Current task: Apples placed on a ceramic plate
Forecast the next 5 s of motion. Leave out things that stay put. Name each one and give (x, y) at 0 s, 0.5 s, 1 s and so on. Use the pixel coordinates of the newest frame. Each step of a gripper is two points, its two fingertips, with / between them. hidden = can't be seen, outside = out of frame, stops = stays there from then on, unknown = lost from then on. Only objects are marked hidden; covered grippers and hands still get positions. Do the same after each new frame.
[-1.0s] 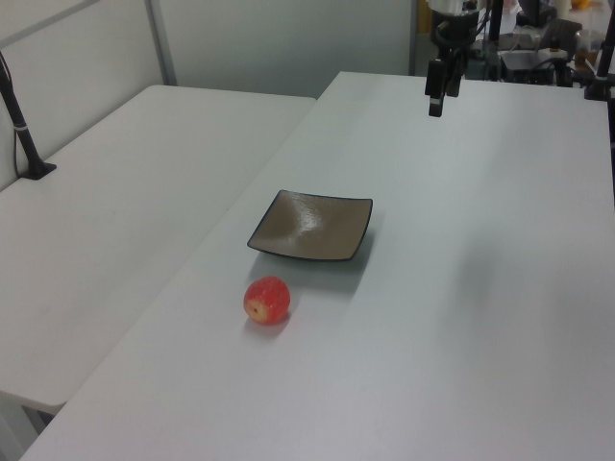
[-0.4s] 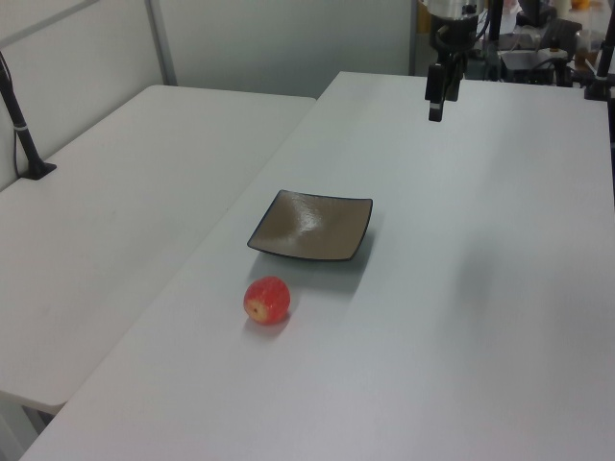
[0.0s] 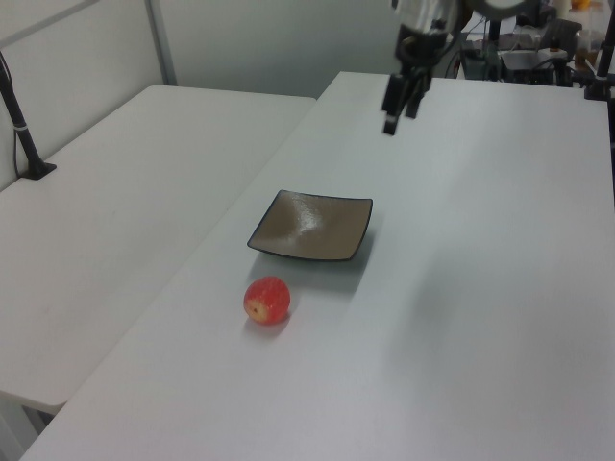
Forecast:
red apple: (267, 301) (267, 301) (267, 301) (267, 301) (267, 300) (267, 299) (266, 297) (256, 265) (255, 214) (275, 227) (320, 216)
gripper: (410, 119)/(390, 134) (326, 184)/(295, 194) (299, 236)/(270, 256) (281, 245)/(253, 268) (283, 260)/(257, 286) (283, 271)/(258, 298) (275, 279)/(259, 301) (265, 255)/(247, 274) (267, 196)/(246, 209) (287, 205)/(265, 221) (295, 193)/(269, 211)

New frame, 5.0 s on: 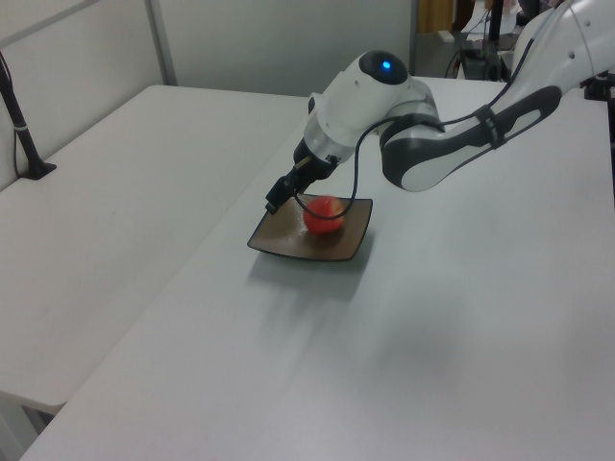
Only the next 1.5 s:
red apple: (324, 215) (309, 224) (314, 217) (317, 221)
gripper: (298, 191)/(271, 210) (367, 168)/(346, 194) (440, 115)/(429, 140) (444, 116)/(430, 137)

